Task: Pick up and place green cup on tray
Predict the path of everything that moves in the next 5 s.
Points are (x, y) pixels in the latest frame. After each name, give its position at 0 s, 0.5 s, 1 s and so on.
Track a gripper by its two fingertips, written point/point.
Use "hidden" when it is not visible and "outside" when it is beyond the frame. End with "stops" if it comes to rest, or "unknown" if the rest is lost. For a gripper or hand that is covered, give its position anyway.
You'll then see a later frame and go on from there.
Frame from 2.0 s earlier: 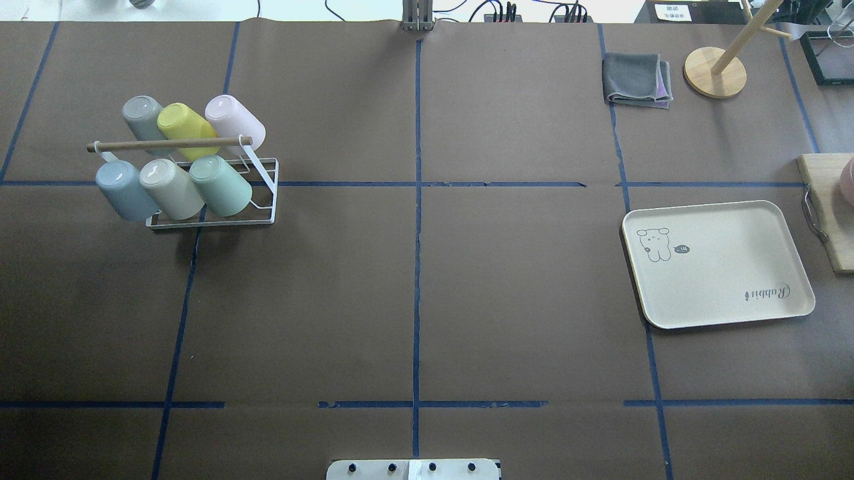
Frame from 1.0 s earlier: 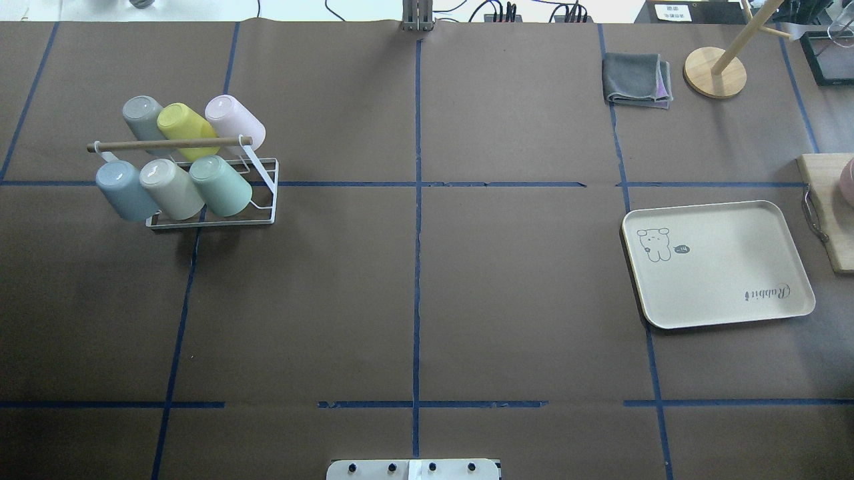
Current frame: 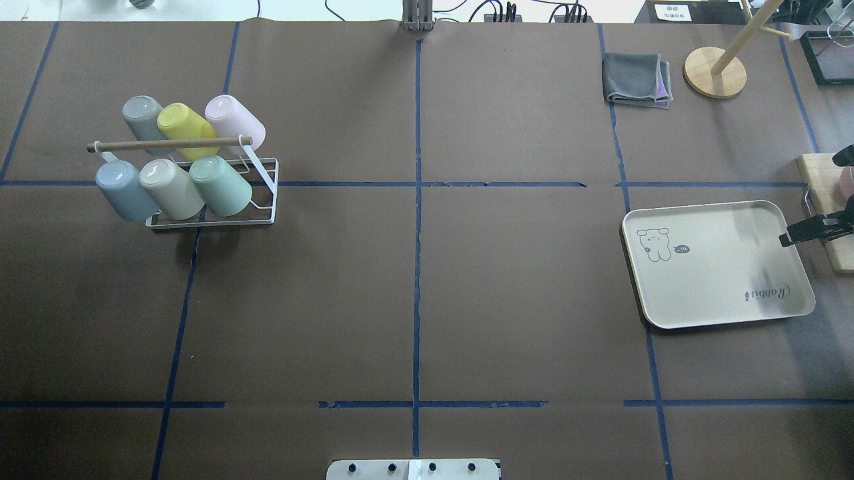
cream rabbit tray: (718, 264) (718, 264) (718, 264) (718, 264) (718, 264) (717, 264) (710, 266) (684, 256) (636, 234) (569, 218) (522, 207)
robot's right gripper: (782, 242)/(824, 236) (778, 250)/(818, 244) (782, 255)/(818, 250) (782, 254)/(811, 251) (782, 253)/(803, 252) (781, 253)/(796, 252) (785, 252)/(787, 251) (768, 246)/(770, 246) (714, 226)/(715, 226) (647, 216)/(648, 216) (606, 203)/(608, 203)

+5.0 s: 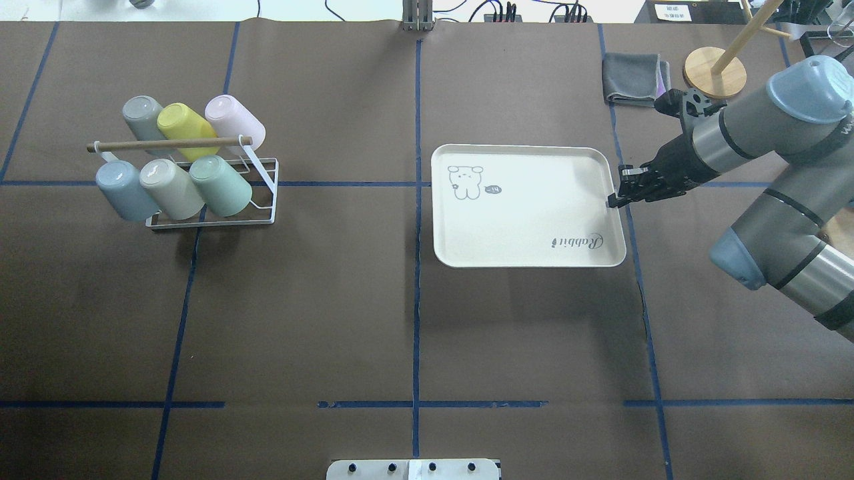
cream rabbit tray: (527, 205) (464, 225) (422, 260) (417, 277) (418, 282) stops
robot's right gripper: (609, 204)/(611, 204) (553, 216)/(555, 216) (508, 254)/(510, 255) (500, 271)/(502, 271) (502, 275)/(504, 276) (508, 277)/(510, 277) (506, 279)/(511, 279) (494, 262)/(529, 264) (554, 208)/(604, 208) (693, 180)/(742, 167) outside

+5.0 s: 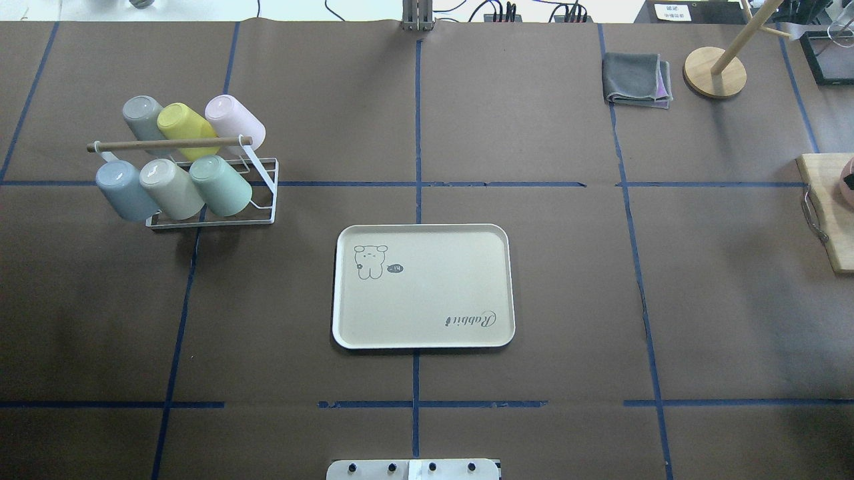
robot's left gripper: outside outside (102, 122)/(134, 158) (171, 141)/(198, 183) (176, 129)/(193, 185) (193, 142)/(198, 202) (214, 127)/(214, 186) (225, 139)/(217, 196) (221, 154)/(210, 210) stops
robot's right gripper: (844, 185)/outside outside outside outside outside outside stops

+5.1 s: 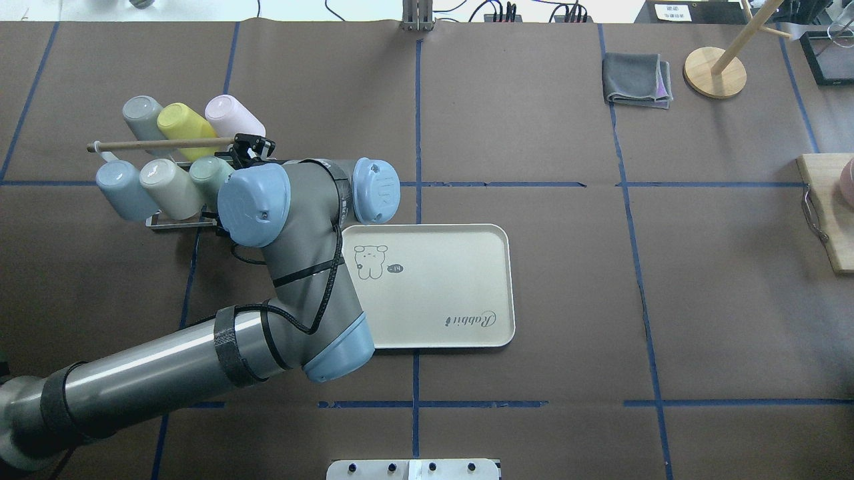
green cup: (220, 185) (220, 185) (220, 182) (220, 180) (218, 180) (215, 180) (211, 175) (207, 169) (194, 159) (181, 146) (177, 132)
robot's left gripper: (218, 160)/(207, 214) (223, 159)/(211, 212) (231, 161)/(219, 211) (233, 163)/(222, 211) (230, 164)/(218, 213) (228, 165)/(215, 213) (224, 167)/(215, 205) (225, 159)/(216, 197) (218, 152)/(209, 190) (207, 140)/(198, 182) (218, 118)/(214, 165)

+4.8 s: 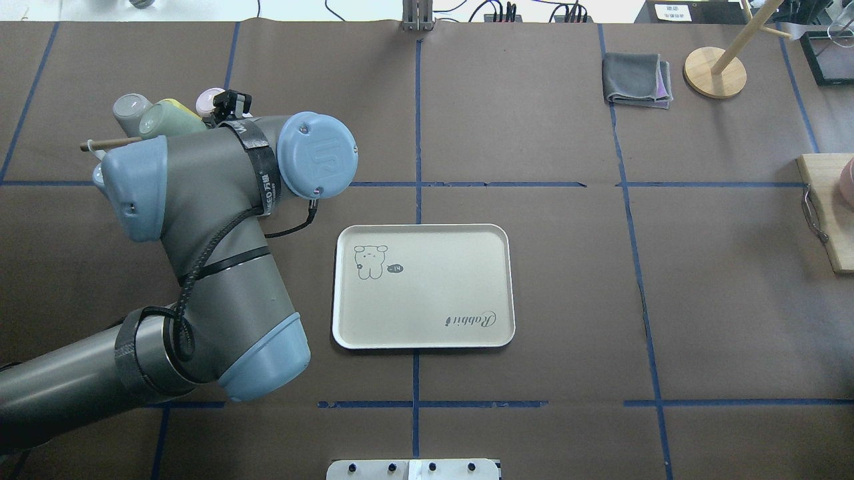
green cup: (177, 132) hidden hidden (338, 145) (354, 136) (373, 139) (395, 165) (388, 189) (386, 202) (395, 222) (411, 233)
robot's left gripper: (210, 125)/(203, 170) (250, 111)/(253, 159) (302, 112)/(322, 156) (324, 119)/(358, 150) (343, 108)/(383, 129) (350, 108)/(392, 123) (373, 151)/(413, 163) (364, 182)/(401, 187) (364, 194)/(400, 199) (374, 212)/(409, 218) (387, 226)/(423, 236)

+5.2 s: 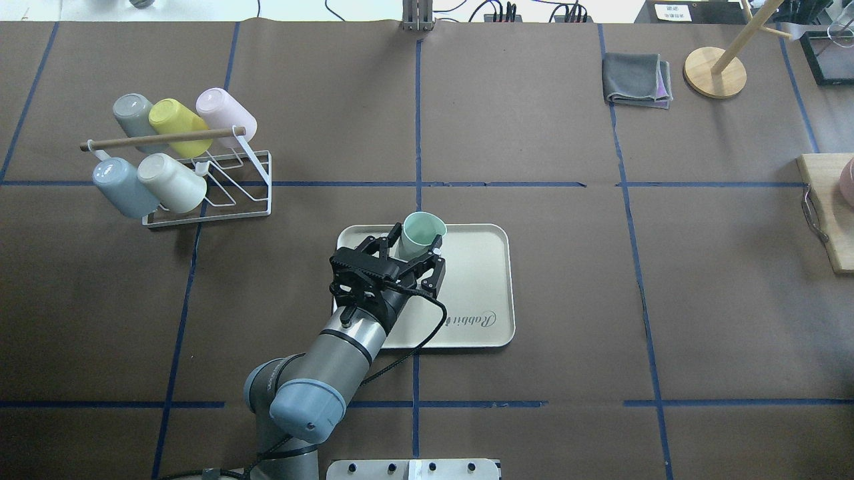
green cup: (422, 236) (422, 246) (422, 256) (416, 262) (407, 269) stops
robot's left gripper: (401, 227)/(437, 237) (405, 235)/(440, 247) (404, 249)/(443, 263) (384, 254)/(429, 271) (384, 256)/(430, 275) (400, 246)/(447, 268) (411, 217)/(460, 249) (406, 198)/(454, 235) (377, 172)/(425, 211) (314, 168)/(361, 212) (238, 142)/(284, 195)

